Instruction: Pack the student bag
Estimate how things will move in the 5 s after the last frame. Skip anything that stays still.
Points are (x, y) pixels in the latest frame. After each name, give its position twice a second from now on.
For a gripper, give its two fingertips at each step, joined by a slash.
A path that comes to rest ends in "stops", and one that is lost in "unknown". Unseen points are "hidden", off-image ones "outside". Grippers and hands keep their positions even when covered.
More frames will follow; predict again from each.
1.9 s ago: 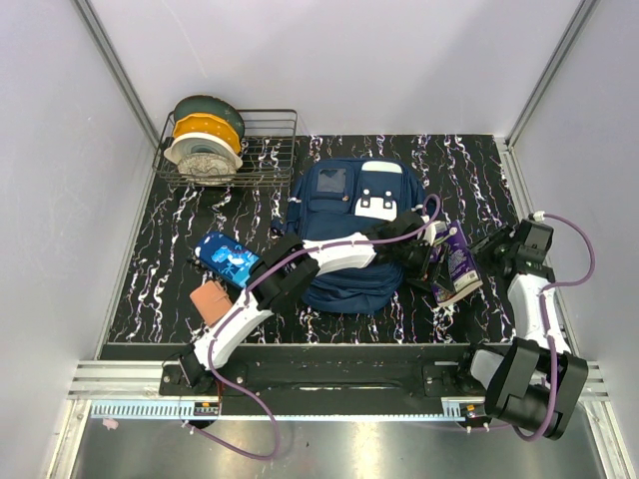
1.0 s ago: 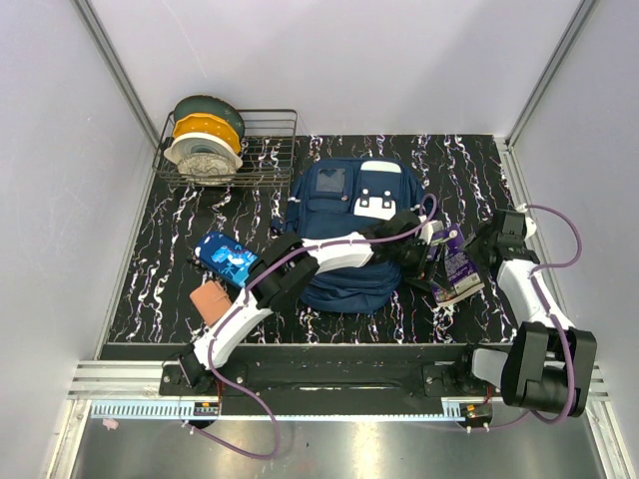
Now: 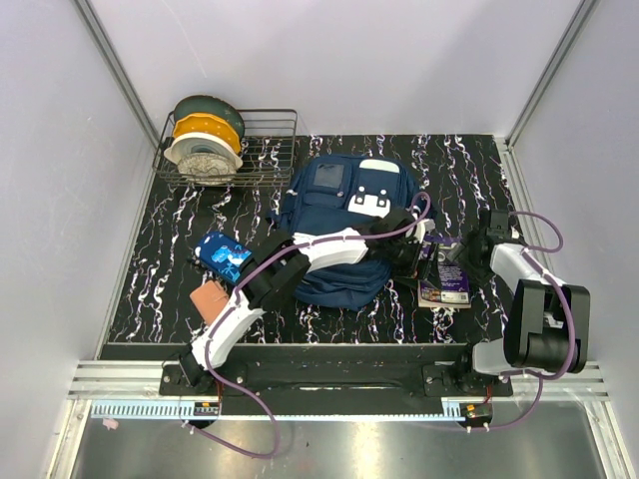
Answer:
left gripper: (439, 288)/(418, 289) (438, 283)/(418, 284) (436, 279)/(418, 279) (435, 274)/(417, 274) (435, 272)/(418, 272) (438, 276)/(421, 276) (440, 273)/(423, 275) (437, 275)/(425, 276) (430, 274)/(422, 276) (426, 273)/(421, 275) (424, 267)/(420, 268)
right gripper: (448, 258)/(458, 269) (447, 268)/(455, 279) (445, 278)/(452, 289) (443, 287)/(450, 299) (444, 291)/(450, 302) (445, 277)/(455, 296) (443, 277)/(455, 296) (449, 290)/(456, 301) (449, 288)/(457, 301) (447, 281)/(456, 297) (441, 266)/(451, 286)

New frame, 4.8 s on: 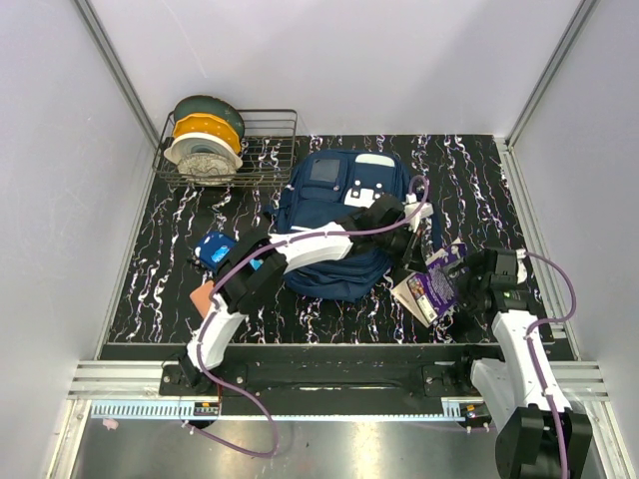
purple paperback book: (434, 282) (431, 255) (432, 228) (418, 221) (403, 221) (391, 226) (383, 220) (379, 219) (374, 220) (361, 205) (353, 200)
left gripper: (426, 272)/(422, 273) (418, 247)/(414, 249) (412, 222)/(408, 225) (404, 218)/(400, 221) (389, 222)/(385, 225) (374, 232)/(367, 236) (375, 234)/(360, 241) (370, 213)/(356, 219) (368, 204)/(357, 209) (354, 188)/(347, 193) (343, 183)/(338, 189)
right gripper: (442, 269)/(452, 290) (439, 254)/(448, 272) (431, 238)/(442, 264) (425, 234)/(435, 253) (413, 233)/(424, 248) (400, 232)/(412, 246) (396, 225)/(408, 237) (394, 221)/(405, 231) (393, 216)/(403, 227) (394, 212)/(402, 224) (382, 218)/(389, 231)

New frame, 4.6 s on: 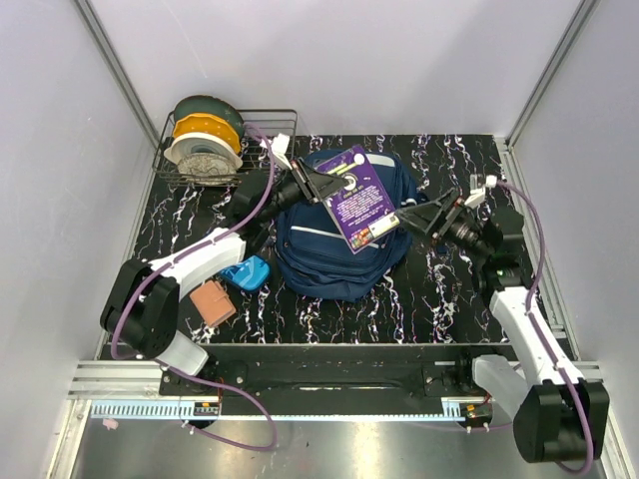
purple paperback book: (356, 199) (352, 201) (349, 203) (367, 208) (439, 228) (452, 236) (446, 238) (441, 241) (439, 244) (437, 247) (423, 260)
left gripper: (347, 182)/(341, 188) (342, 184)/(337, 190) (339, 186)/(332, 194) (343, 198)/(330, 217) (344, 256)/(332, 269) (346, 289)/(335, 296) (335, 281)/(327, 285) (337, 275)/(330, 279) (337, 264)/(330, 268) (336, 253)/(330, 257) (343, 226)/(338, 230)
right gripper: (395, 212)/(402, 224) (378, 219)/(385, 233) (365, 226)/(372, 241) (379, 229)/(386, 241) (440, 246)/(443, 257) (451, 255)/(453, 265) (446, 256)/(449, 266) (441, 258)/(445, 268) (441, 261)/(445, 270) (441, 264)/(445, 273) (432, 278)/(437, 286)

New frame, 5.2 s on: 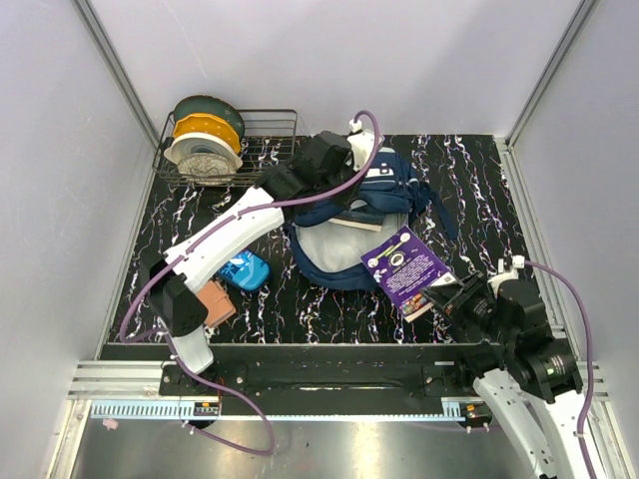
navy blue backpack: (350, 220) (362, 223) (366, 226) (369, 231) (369, 232) (369, 234) (369, 234) (370, 232) (374, 220) (380, 216) (385, 211)
purple paperback book: (408, 272) (392, 257) (391, 232) (385, 217) (384, 217) hidden hidden hidden hidden hidden hidden
left gripper: (351, 204)/(346, 207) (375, 216)/(370, 219) (384, 221)/(379, 224) (387, 227)/(382, 230) (388, 221)/(378, 225) (376, 222)/(358, 227) (324, 239)/(303, 240) (332, 244)/(314, 244) (328, 238)/(321, 239) (335, 231)/(324, 233) (343, 224)/(327, 227)
right gripper: (422, 290)/(428, 298) (403, 271)/(409, 278) (397, 247)/(403, 255) (397, 232)/(398, 246) (408, 241)/(409, 263) (412, 262)/(428, 289) (402, 273)/(423, 296) (396, 268)/(412, 286) (408, 254)/(415, 261) (413, 258)/(425, 271) (419, 262)/(436, 281)

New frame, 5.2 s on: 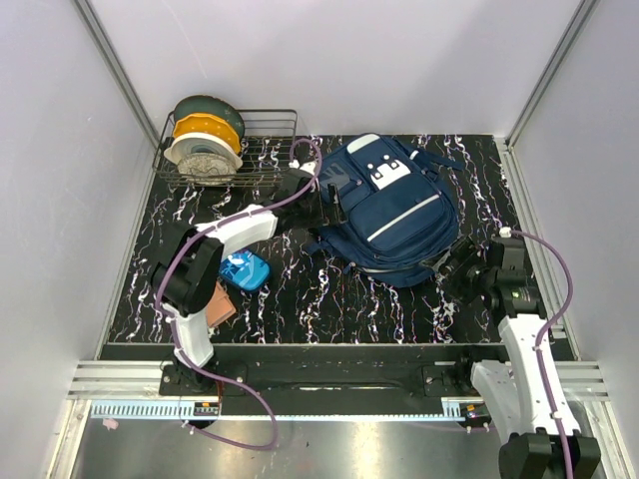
navy blue backpack: (387, 210) (387, 210) (385, 210) (384, 212) (384, 212) (384, 212) (384, 212) (380, 214) (367, 218) (366, 221) (380, 221)
left gripper: (345, 222)/(327, 225) (344, 219)/(334, 222) (341, 216)/(336, 218) (339, 216)/(334, 218) (339, 216)/(334, 218) (339, 215)/(334, 217) (340, 215)/(335, 217) (336, 215)/(331, 217) (322, 211)/(317, 213) (322, 211)/(317, 213) (340, 220)/(335, 222)
right gripper: (420, 263)/(439, 284) (400, 271)/(419, 289) (364, 280)/(381, 291) (328, 263)/(339, 271) (318, 245)/(326, 263) (315, 245)/(322, 258) (326, 249)/(332, 260) (355, 260)/(361, 270) (379, 274)/(384, 281) (386, 279)/(392, 286) (373, 275)/(384, 284)

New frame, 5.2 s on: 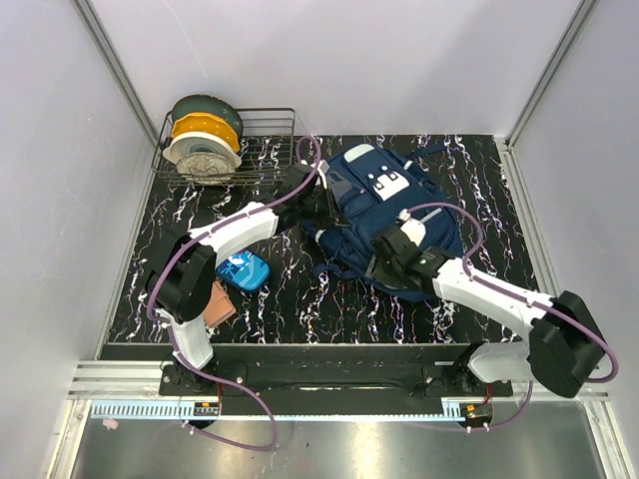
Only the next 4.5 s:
left gripper: (348, 224)/(343, 226) (349, 223)/(344, 225) (350, 223)/(345, 225) (351, 222)/(346, 224) (352, 221)/(347, 223) (351, 221)/(346, 223) (351, 221)/(346, 223) (345, 219)/(336, 222) (344, 217)/(328, 221) (338, 220)/(315, 226)
right gripper: (366, 273)/(380, 283) (348, 268)/(358, 277) (329, 264)/(335, 272) (320, 264)/(325, 271) (325, 255)/(331, 263) (330, 254)/(335, 262) (343, 255)/(348, 262) (364, 258)/(368, 267) (371, 262)/(374, 271) (370, 265)/(373, 274)

